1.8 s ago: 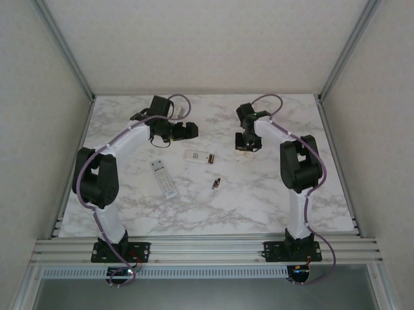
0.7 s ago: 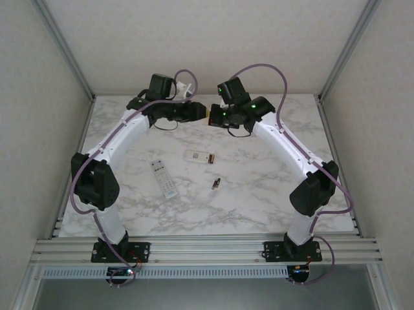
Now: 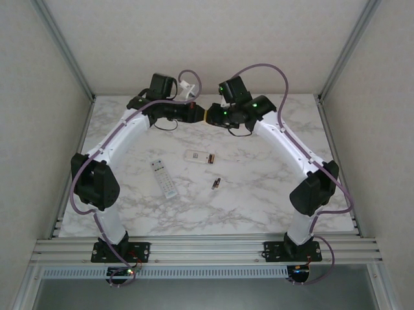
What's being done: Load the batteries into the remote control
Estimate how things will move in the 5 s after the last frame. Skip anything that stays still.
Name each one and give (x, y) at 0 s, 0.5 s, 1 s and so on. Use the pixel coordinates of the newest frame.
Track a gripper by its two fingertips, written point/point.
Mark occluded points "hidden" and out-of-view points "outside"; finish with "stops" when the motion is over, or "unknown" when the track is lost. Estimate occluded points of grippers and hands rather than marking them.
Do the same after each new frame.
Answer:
small white battery cover: (206, 119) hidden hidden hidden hidden (234, 169) stops
robot's left gripper: (207, 116)/(207, 116) (219, 141)/(219, 141) (234, 155)/(234, 155) (238, 166)/(237, 168) (234, 149)/(233, 164) (160, 125)/(184, 138) (150, 132)/(175, 143) (148, 133)/(173, 145) (142, 136)/(168, 146) (133, 145)/(160, 151) (130, 147)/(157, 153)
robot's right gripper: (210, 119)/(216, 120) (264, 117)/(273, 122) (271, 126)/(286, 137) (274, 136)/(287, 150) (259, 130)/(279, 131) (252, 167)/(254, 145) (241, 178)/(232, 158) (238, 176)/(227, 159) (241, 176)/(231, 161) (239, 172)/(230, 159) (235, 176)/(226, 164)

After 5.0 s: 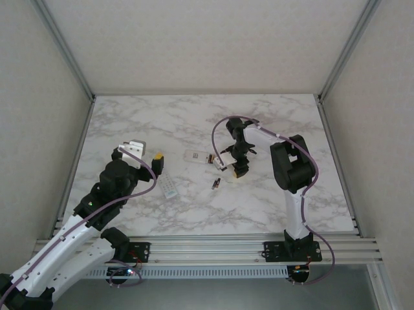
robot's right gripper: (235, 176)/(226, 164) (232, 175)/(226, 164) (223, 166)/(227, 155) (218, 159)/(235, 150) (225, 154)/(237, 139) (227, 167)/(232, 152) (228, 167)/(231, 157) (222, 163)/(225, 155) (210, 159)/(213, 151) (210, 163)/(214, 154) (210, 164)/(213, 154)

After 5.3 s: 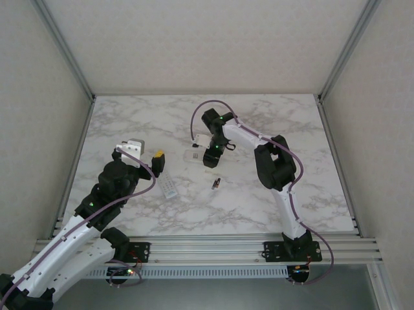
robot's left gripper: (132, 145)/(158, 150) (136, 131)/(158, 129) (163, 149)/(178, 147) (175, 161)/(188, 161) (175, 162)/(185, 163) (174, 162)/(185, 162) (173, 153)/(187, 154) (176, 156)/(188, 156) (178, 157)/(188, 157) stops
robot's right gripper: (209, 164)/(214, 153) (212, 151)/(226, 150) (211, 157)/(219, 160) (211, 154)/(217, 156) (213, 155)/(218, 156) (211, 152)/(217, 154) (213, 151)/(220, 153) (211, 154)/(217, 156) (210, 154)/(216, 156) (210, 154)/(215, 156) (208, 152)/(215, 155)

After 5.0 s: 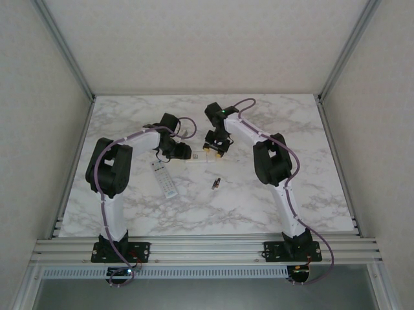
small white battery cover: (211, 157) (211, 157) (210, 157) (210, 158) (209, 160) (209, 160) hidden hidden hidden hidden (197, 145)
short white remote with display: (200, 157) (200, 157) (200, 157) (199, 157) (199, 157) (199, 157) (199, 157) (191, 145) (182, 137) (184, 136) (196, 136)
robot's left gripper: (179, 157)/(188, 157) (179, 156)/(188, 157) (179, 156)/(188, 156) (180, 156)/(188, 156) (172, 151)/(189, 151) (154, 130)/(174, 125) (155, 135)/(174, 129) (159, 130)/(175, 120) (176, 132)/(182, 126) (181, 130)/(184, 128) (198, 132)/(202, 131)
robot's right gripper: (208, 152)/(215, 155) (209, 151)/(216, 155) (210, 154)/(216, 156) (208, 154)/(213, 157) (200, 151)/(215, 156) (197, 156)/(214, 146) (203, 165)/(211, 156) (197, 161)/(206, 156) (182, 145)/(192, 144) (176, 145)/(190, 145) (230, 133)/(249, 142)

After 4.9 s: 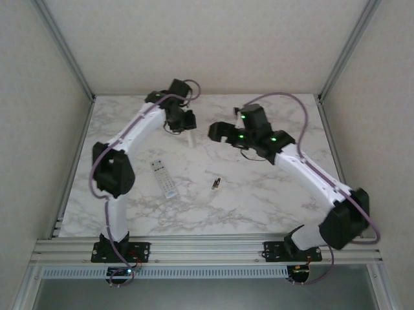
small white battery cover: (191, 143) (211, 151) (223, 155) hidden hidden hidden hidden hidden hidden hidden hidden
short white remote with display: (191, 134) (209, 142) (224, 146) (233, 143) stops
long white remote: (164, 179) (164, 179) (164, 179) (164, 179) (164, 179) (164, 179) (166, 174) (169, 167) (176, 137) (183, 92) (180, 86)
robot's left gripper: (189, 129)/(193, 128) (208, 144)/(212, 143) (222, 147)/(229, 145) (226, 134)/(238, 130) (165, 108)/(185, 98) (144, 168)/(163, 155) (157, 176)/(171, 170) (161, 176)/(165, 175) (178, 121)/(181, 119) (183, 77)/(183, 75) (182, 76)/(182, 72)
robot's right gripper: (211, 133)/(230, 138) (243, 145)/(263, 156) (249, 151)/(269, 162) (249, 152)/(269, 163) (237, 137)/(254, 150) (221, 135)/(239, 146) (220, 142)/(239, 152) (223, 142)/(242, 153) (203, 120)/(220, 129) (190, 86)/(196, 100) (186, 90)/(188, 95)

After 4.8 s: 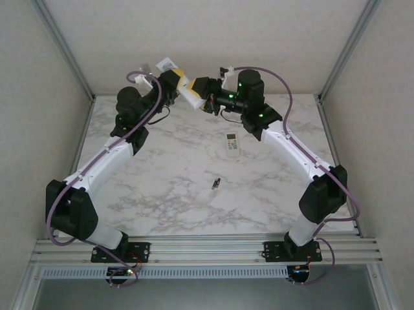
long white remote: (181, 83) (179, 90) (177, 88) (180, 88) (187, 94) (186, 93) (184, 93) (185, 95) (187, 99) (187, 105) (188, 106)
robot's left gripper: (182, 75)/(182, 72) (173, 82)/(175, 75) (169, 78)/(168, 71) (174, 77)/(174, 74) (185, 81)/(188, 82) (185, 82)/(188, 83) (184, 81)/(186, 82) (185, 82)/(187, 83) (188, 90)/(190, 91) (190, 96)/(192, 97) (187, 94)/(190, 96)
robot's right gripper: (188, 88)/(190, 96) (186, 95)/(188, 99) (184, 94)/(185, 97) (181, 93)/(187, 104) (194, 102)/(202, 120) (194, 103)/(201, 122) (191, 100)/(198, 121) (191, 101)/(200, 122) (194, 111)/(206, 130) (196, 118)/(209, 137) (204, 134)/(219, 152)

